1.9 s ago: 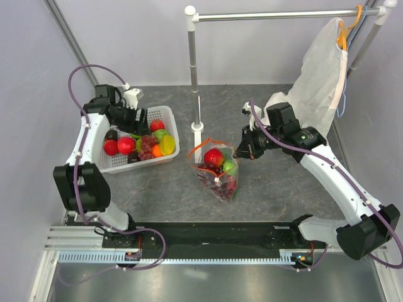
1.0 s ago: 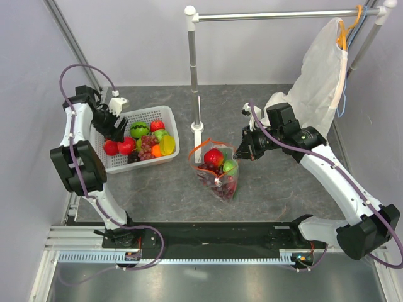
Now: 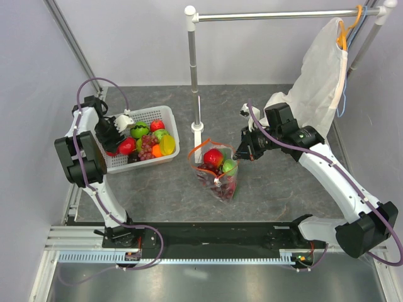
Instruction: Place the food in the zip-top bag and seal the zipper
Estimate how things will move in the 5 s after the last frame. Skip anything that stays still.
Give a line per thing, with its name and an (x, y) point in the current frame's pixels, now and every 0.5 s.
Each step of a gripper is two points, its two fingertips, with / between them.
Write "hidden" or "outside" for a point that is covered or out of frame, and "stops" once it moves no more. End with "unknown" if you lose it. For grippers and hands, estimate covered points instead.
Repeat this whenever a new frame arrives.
round red fruit: (111, 148) (119, 134) (168, 121) (216, 154) (216, 156) (215, 157) (209, 163) (199, 173) stops
red-yellow apple: (213, 157) (213, 157) (213, 158) (213, 160) (213, 161) (213, 162) (209, 161) (204, 160) stops
light green fruit: (230, 167) (230, 167) (230, 167) (230, 167) (230, 168) (229, 168) (227, 166) (222, 163) stops
robot's left gripper: (108, 141)/(115, 152) (101, 121)/(109, 133) (176, 110)/(180, 127) (212, 145)/(214, 160) (200, 151)/(200, 173) (208, 171)/(202, 185) (222, 185)/(222, 185) (223, 168)/(223, 168) (229, 164)/(229, 164) stops
robot's right gripper: (234, 157)/(234, 157) (234, 157)/(234, 157) (234, 157)/(234, 157) (234, 157)/(234, 157) (233, 157)/(233, 157) (231, 155)/(231, 155) (216, 147)/(217, 146) (241, 149)/(250, 135) (247, 169)/(253, 154) (239, 162)/(243, 151) (235, 165)/(236, 158)

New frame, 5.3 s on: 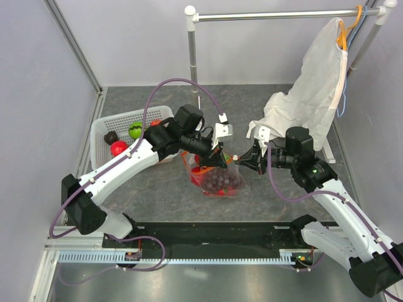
red-yellow apple: (203, 159) (203, 160) (203, 161) (203, 162) (200, 164) (194, 165) (199, 165) stops
light green fruit: (220, 162) (220, 164) (219, 165) (219, 166) (216, 165) (210, 164) (216, 165) stops
robot's left gripper: (227, 166)/(227, 166) (227, 148)/(227, 163) (238, 152)/(238, 163) (235, 159)/(235, 161) (220, 159)/(220, 160) (207, 157)/(207, 158) (222, 161)/(222, 162) (226, 154)/(226, 164) (228, 157)/(228, 162) (225, 159)/(225, 163) (230, 159)/(231, 164)
robot's right gripper: (235, 161)/(235, 161) (236, 162)/(236, 162) (238, 162)/(238, 162) (238, 161)/(238, 161) (238, 160)/(238, 160) (236, 168)/(242, 150) (228, 166)/(229, 158) (230, 160)/(230, 160) stops

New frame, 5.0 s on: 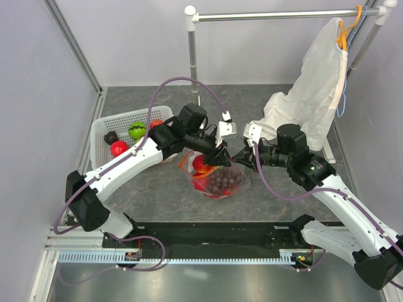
clear zip-top bag with orange zipper: (214, 174) (213, 171) (213, 170) (215, 170) (217, 172) (220, 174) (218, 175) (215, 175) (222, 150) (224, 161) (224, 170)
round red fruit: (200, 181) (196, 175) (195, 173) (200, 173) (204, 178) (206, 181) (202, 180) (197, 178) (206, 152) (209, 160) (208, 167)
red-yellow apple: (202, 164) (200, 161) (201, 161) (207, 162) (210, 166) (211, 170) (208, 169) (207, 166) (216, 144) (217, 167) (216, 179)
light green fruit: (219, 165) (216, 160) (217, 159) (222, 158) (225, 160) (225, 162) (223, 163) (222, 162) (230, 139) (232, 161) (231, 174)
bunch of dark purple grapes: (224, 181) (220, 175) (220, 174) (224, 174) (228, 176) (230, 177) (227, 178) (223, 179) (231, 154) (229, 160) (227, 166)
robot's left gripper: (230, 159)/(231, 164) (218, 157)/(218, 159) (196, 155)/(196, 156) (181, 158)/(181, 159) (189, 153)/(191, 166) (217, 160)/(219, 173) (220, 165)/(220, 165) (218, 164)/(218, 164) (234, 130)/(234, 130) (230, 185)/(230, 185) (217, 149)/(222, 168)
robot's right gripper: (232, 158)/(232, 158) (234, 155)/(234, 155) (240, 153)/(240, 153) (245, 155)/(245, 155) (245, 157)/(245, 157) (245, 158)/(245, 158) (245, 162)/(247, 157) (241, 146)/(255, 130) (251, 119)/(272, 111) (253, 128)/(273, 120) (249, 151)/(267, 140)

